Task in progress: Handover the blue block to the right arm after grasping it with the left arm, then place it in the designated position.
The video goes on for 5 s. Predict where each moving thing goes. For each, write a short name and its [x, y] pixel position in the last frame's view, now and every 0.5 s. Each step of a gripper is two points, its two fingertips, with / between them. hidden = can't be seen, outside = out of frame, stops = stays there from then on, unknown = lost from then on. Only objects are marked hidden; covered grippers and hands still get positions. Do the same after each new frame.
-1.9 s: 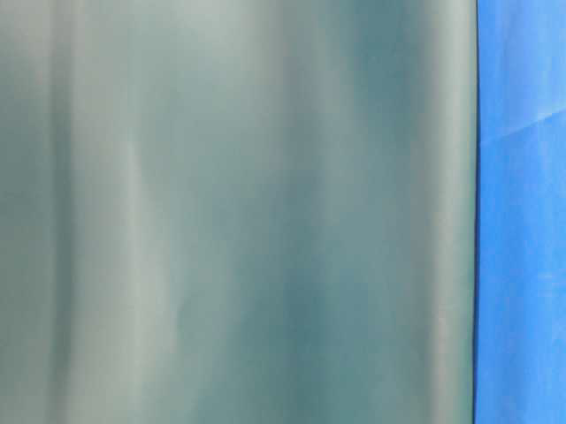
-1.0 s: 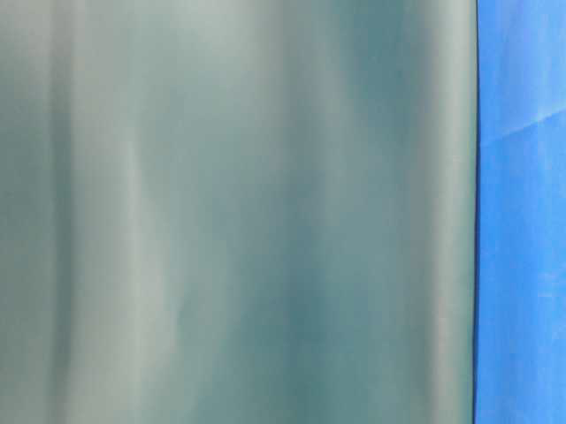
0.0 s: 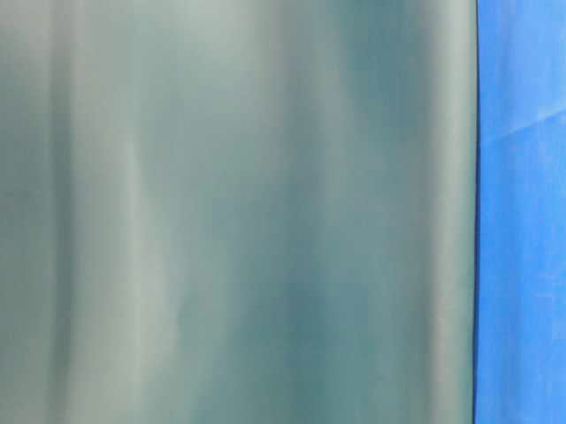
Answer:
left gripper: outside [152, 180]/[184, 176] [163, 106]/[194, 118] [259, 62]/[277, 81] [413, 82]/[410, 91] [463, 97]/[455, 102] [463, 97]/[455, 102] outside outside outside outside

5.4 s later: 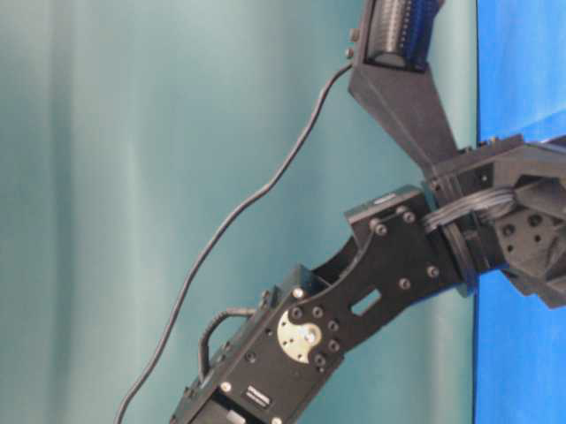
blue block: hidden hidden hidden [458, 161] [410, 171] [362, 181] [331, 186] [270, 212] [205, 240] [176, 259] [176, 271]
left gripper: outside outside outside [518, 162]/[484, 171] [465, 171]/[440, 181] [412, 181]/[395, 191] [378, 185]/[366, 196] [308, 205]/[309, 210] [231, 226]/[247, 224] [197, 242]/[218, 235] [195, 252]/[216, 244]

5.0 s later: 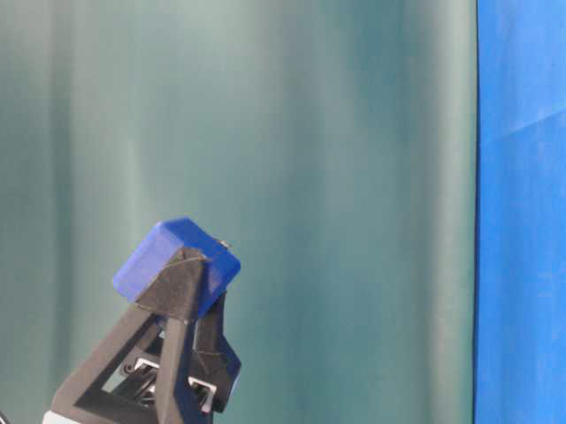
right gripper: outside outside outside outside outside outside outside [128, 52]/[239, 17] [124, 205]/[236, 169] [122, 289]/[235, 254] [123, 305]/[230, 273]

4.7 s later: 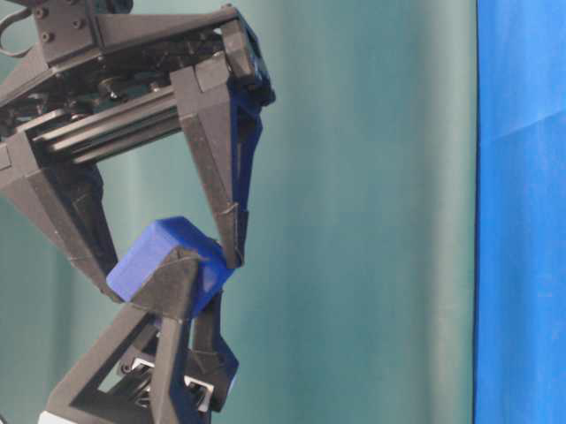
blue block: [171, 270] [162, 271] [159, 271] [161, 272] [163, 269] [152, 178] [141, 96] [143, 94] [146, 94] stops
left gripper: [189, 251]/[212, 243] [181, 253]/[208, 243] [179, 253]/[207, 245] [188, 257]/[218, 248] [181, 257]/[218, 246] [168, 294]/[206, 274] [164, 310]/[203, 287] [164, 310]/[203, 286] [164, 310]/[203, 286] [162, 310]/[201, 285] [158, 310]/[197, 285]
right gripper: [121, 301]/[235, 267] [124, 307]/[227, 277] [123, 308]/[224, 279] [126, 310]/[225, 278] [126, 306]/[229, 276] [124, 218]/[217, 184] [116, 143]/[203, 106] [118, 141]/[204, 102] [112, 104]/[188, 92] [125, 82]/[161, 92] [135, 79]/[156, 94]

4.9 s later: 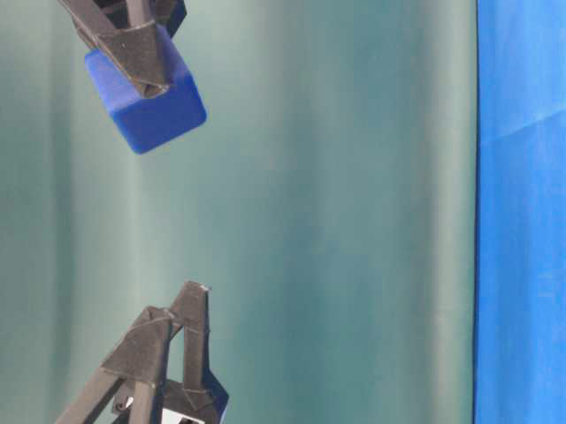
blue block: [145, 90] [145, 90] [145, 90] [150, 89] [220, 57] [257, 34] [287, 26] [322, 34] [478, 104] hidden hidden
right gripper: [135, 79]/[156, 94] [135, 79]/[156, 94] [135, 79]/[156, 94] [140, 78]/[161, 93] [195, 51]/[240, 53] [226, 35]/[281, 27] [254, 32]/[316, 16] [288, 41]/[357, 22] [443, 105]/[525, 86] outside outside

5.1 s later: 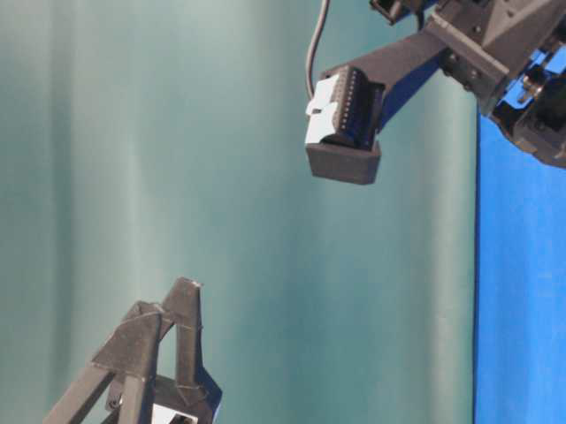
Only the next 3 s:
right gripper: outside outside outside [455, 161]/[502, 132] [405, 138]/[442, 108] [323, 101]/[340, 65] [240, 63]/[238, 23]

